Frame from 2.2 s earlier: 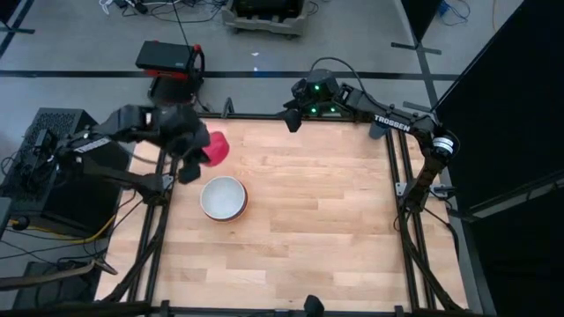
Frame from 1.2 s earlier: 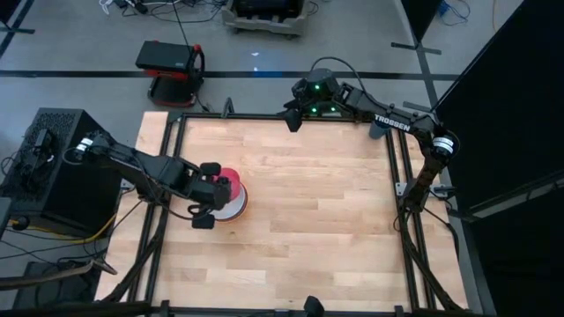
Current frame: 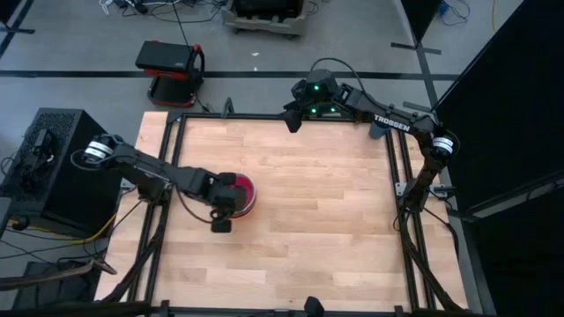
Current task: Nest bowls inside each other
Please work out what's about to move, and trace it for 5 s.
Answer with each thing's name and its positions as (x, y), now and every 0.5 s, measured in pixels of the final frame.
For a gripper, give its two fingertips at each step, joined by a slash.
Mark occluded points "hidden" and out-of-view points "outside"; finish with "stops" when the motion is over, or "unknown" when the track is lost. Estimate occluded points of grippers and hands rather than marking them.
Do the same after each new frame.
pink bowl: (234, 193) (253, 189) (272, 186) (287, 183) (285, 185) (283, 186) (279, 184) stops
white bowl: (234, 195) (253, 191) (272, 187) (287, 184) (285, 185) (282, 185) (278, 183) stops
orange bowl: (234, 198) (254, 194) (273, 191) (288, 188) (286, 188) (283, 188) stops
robot's left gripper: (237, 208)/(237, 208) (262, 199)/(262, 199) (279, 198)/(279, 198) (281, 193)/(281, 193) (279, 192)/(279, 195) (277, 191)/(275, 198) (278, 190)/(277, 198) (287, 181)/(286, 189) (283, 157)/(283, 166) (275, 140)/(277, 149) (259, 137)/(261, 145)
robot's right gripper: (277, 116)/(284, 109) (278, 115)/(284, 109) (278, 115)/(285, 108) (278, 115)/(284, 109) (278, 115)/(284, 109) (278, 115)/(284, 109) (278, 115)/(284, 109) (281, 108)/(287, 102) (295, 99)/(302, 92) (298, 98)/(304, 90) (287, 112)/(289, 106)

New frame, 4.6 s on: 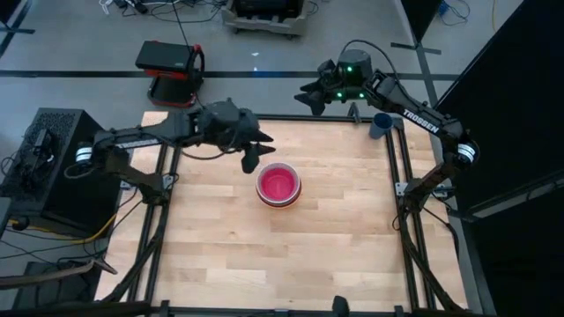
robot's left gripper: (273, 140)/(274, 149) (256, 136)/(258, 144) (252, 136)/(253, 144) (250, 135)/(252, 142) (249, 133)/(251, 140) stops
robot's right gripper: (295, 99)/(301, 92) (286, 115)/(287, 110) (280, 109)/(281, 106) (297, 74)/(298, 73) (342, 81)/(345, 80) (354, 112)/(365, 108) (364, 127)/(376, 124) (366, 125)/(378, 121) (369, 127)/(380, 122) (368, 129)/(376, 126) (368, 127)/(368, 127)

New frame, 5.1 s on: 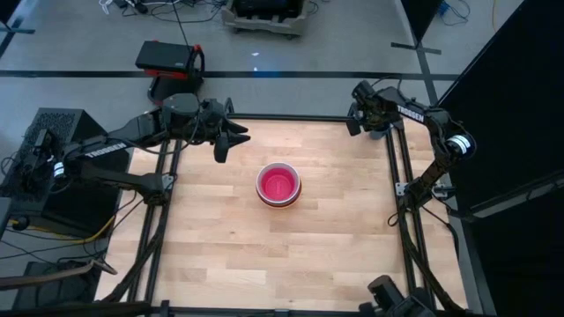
blue cup: (380, 127) (355, 114) (343, 129) hidden hidden hidden hidden hidden hidden hidden hidden
robot's left gripper: (248, 130)/(250, 137) (249, 129)/(250, 135) (248, 122)/(250, 128) (248, 119)/(250, 125) (247, 119)/(249, 125) (244, 119)/(247, 125) stops
robot's right gripper: (365, 125)/(365, 125) (354, 115)/(354, 115) (335, 130)/(335, 130) (337, 167)/(337, 167) (330, 185)/(330, 185) (326, 190)/(326, 190) (326, 191)/(326, 191) (322, 197)/(322, 197) (320, 199)/(320, 199) stops

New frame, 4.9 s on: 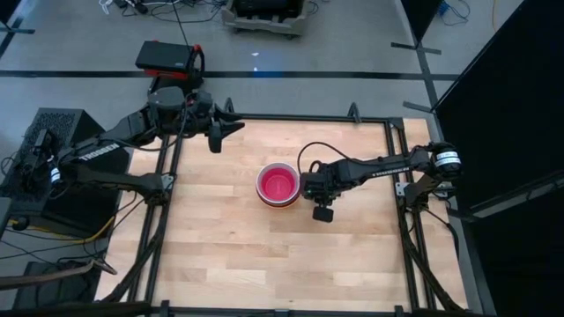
robot's left gripper: (242, 118)/(244, 124) (242, 118)/(244, 124) (242, 118)/(244, 124) (242, 118)/(244, 124) (243, 117)/(244, 123) (234, 117)/(234, 118) (207, 116)/(207, 116) (220, 134)/(220, 134) (236, 152)/(236, 152) (236, 145)/(236, 145) (216, 145)/(216, 145)
robot's right gripper: (318, 199)/(318, 199) (315, 201)/(316, 198) (313, 200)/(314, 192) (306, 189)/(309, 181) (314, 134)/(316, 131) (327, 111)/(327, 111) (341, 116)/(341, 116) (350, 132)/(350, 132) (344, 144)/(344, 144) (346, 143)/(346, 143) (357, 145)/(357, 145)

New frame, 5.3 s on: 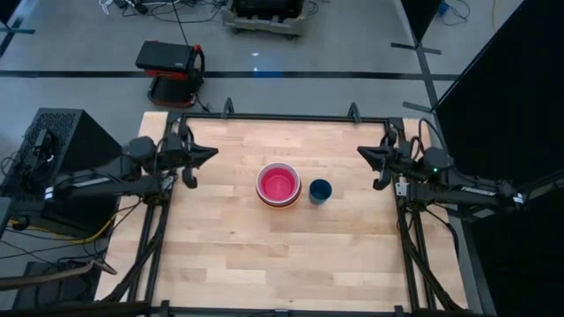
robot's left gripper: (220, 151)/(220, 151) (225, 160)/(225, 160) (228, 168)/(228, 168) (228, 178)/(228, 178) (228, 177)/(228, 177) (228, 174)/(228, 174) (228, 170)/(228, 170) stops
robot's right gripper: (360, 147)/(360, 147) (361, 152)/(361, 152) (355, 159)/(355, 159) (350, 165)/(350, 165) stops

